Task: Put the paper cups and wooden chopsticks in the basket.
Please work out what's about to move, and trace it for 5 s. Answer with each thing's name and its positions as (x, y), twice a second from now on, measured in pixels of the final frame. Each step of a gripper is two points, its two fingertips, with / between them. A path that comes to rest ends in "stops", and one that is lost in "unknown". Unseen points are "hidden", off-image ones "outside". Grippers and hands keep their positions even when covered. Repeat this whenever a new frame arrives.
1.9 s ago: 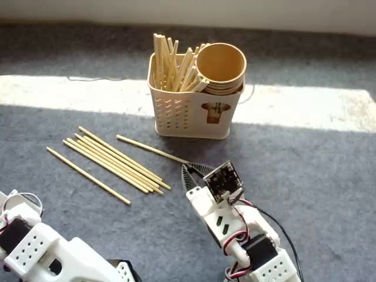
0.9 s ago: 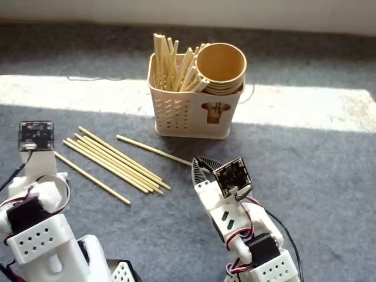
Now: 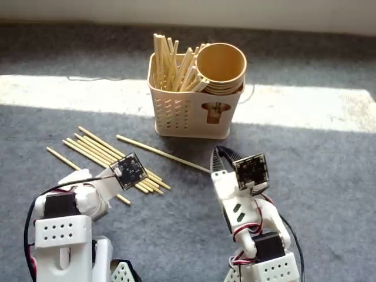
wooden chopstick: (88, 176) (88, 176) (88, 176) (81, 197) (75, 202) (66, 199) (67, 167) (69, 127) (106, 73) (145, 38) (158, 48)
left gripper: (87, 185)/(95, 196) (91, 186)/(96, 200) (97, 179)/(100, 196) (102, 190)/(103, 199) (99, 194)/(100, 199) (91, 187)/(93, 193) (79, 143)/(83, 146) (65, 90)/(73, 90) (87, 33)/(100, 30) (134, 4)/(148, 2) (150, 12)/(160, 12)
right gripper: (214, 148)/(218, 146) (224, 143)/(228, 142) stops

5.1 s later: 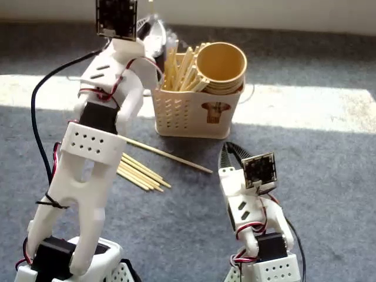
wooden chopstick: (159, 53) (161, 79) stops
wooden chopstick: (106, 164) (106, 164) (106, 164) (106, 164) (106, 164) (106, 164) (103, 168) (101, 171) (99, 174) hidden hidden
left gripper: (149, 16)/(157, 16) (150, 61)/(171, 63) (112, 58)/(147, 56) (106, 93)/(132, 103) (105, 126)/(122, 139) (105, 160)/(112, 175) (110, 165)/(115, 177) (116, 171)/(118, 180) (122, 177)/(121, 182) (115, 164)/(117, 169) (109, 151)/(112, 156)
right gripper: (224, 143)/(228, 142) (224, 143)/(228, 142) (224, 143)/(228, 142) (224, 143)/(228, 142) (224, 143)/(228, 142) (224, 143)/(228, 142) (227, 142)/(230, 141) (230, 142)/(233, 141) stops

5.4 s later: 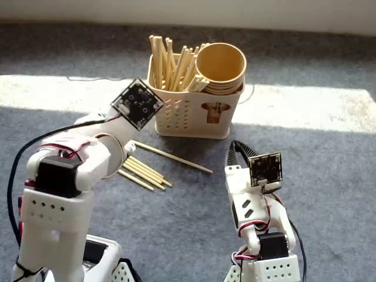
wooden chopstick: hidden hidden (112, 67) (129, 60) (146, 58) (155, 79) (157, 95) stops
left gripper: (104, 141)/(109, 145) (105, 79)/(113, 80) (96, 34)/(106, 33) (113, 25)/(124, 24) (130, 22)/(141, 21) (140, 43)/(151, 44) (120, 59)/(139, 59) (48, 107)/(70, 105) (45, 155)/(63, 151) (54, 188)/(69, 183) (52, 189)/(68, 184)
right gripper: (232, 142)/(236, 140) (232, 142)/(236, 140) (232, 142)/(236, 140) (232, 142)/(236, 140) (232, 142)/(236, 140) (232, 142)/(236, 140) (232, 142)/(236, 140) (232, 142)/(236, 140) (223, 152)/(227, 150) (208, 161)/(213, 158) (177, 158)/(184, 151)

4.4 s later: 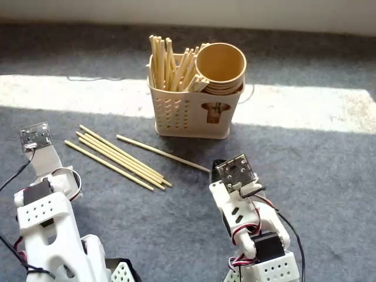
wooden chopstick: (164, 154) (164, 154) (164, 154) hidden hidden hidden hidden (168, 157) (152, 126) (148, 96) (162, 63)
right gripper: (214, 162)/(219, 159) (183, 158)/(190, 152) (152, 155)/(161, 145) (139, 153)/(148, 142) (138, 151)/(146, 141) (139, 150)/(145, 142) (140, 149)/(145, 143) (139, 142)/(143, 137) (128, 106)/(133, 101) (126, 71)/(133, 66) (144, 34)/(153, 30)

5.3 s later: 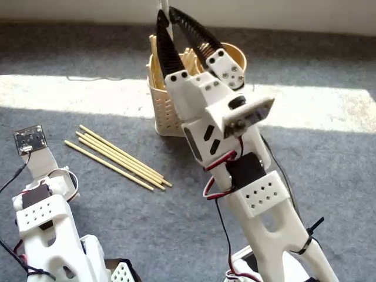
wooden chopstick: (172, 42) (174, 47) (178, 80) (177, 83) (176, 86) stops
left gripper: (51, 190)/(66, 185) (51, 190)/(66, 185) (51, 190)/(66, 185) (46, 193)/(60, 187) (41, 196)/(54, 188) (36, 198)/(50, 190) (33, 200)/(47, 191) stops
right gripper: (161, 10)/(170, 8) (164, 12)/(173, 10) (166, 53)/(174, 52) (157, 70)/(167, 65) (147, 87)/(160, 78) (130, 114)/(143, 104) (119, 156)/(130, 141) (121, 168)/(133, 152) (124, 172)/(136, 155) (127, 173)/(138, 157) (129, 173)/(138, 161)

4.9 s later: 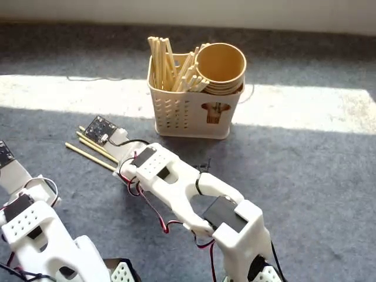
wooden chopstick: (122, 153) (133, 175) (147, 185) (152, 189) (152, 188) (153, 184) (153, 178) (150, 171) (138, 135) (145, 81) (169, 38)
wooden chopstick: (110, 167) (110, 175) (114, 179) stops
wooden chopstick: (122, 164) (117, 176) (131, 184) (137, 193) (137, 197) stops
wooden chopstick: (119, 158) (124, 176) (138, 186) (143, 190) stops
wooden chopstick: (128, 160) (130, 175) (145, 186) (152, 191) stops
right gripper: (129, 172)/(139, 159) (126, 179)/(132, 170) (133, 183)/(137, 175) (127, 186)/(132, 177) (124, 182)/(129, 172) (129, 173)/(134, 167) (132, 168)/(135, 163) (133, 160)/(137, 155) (124, 126)/(130, 121) (134, 66)/(142, 62) (159, 14)/(168, 11)

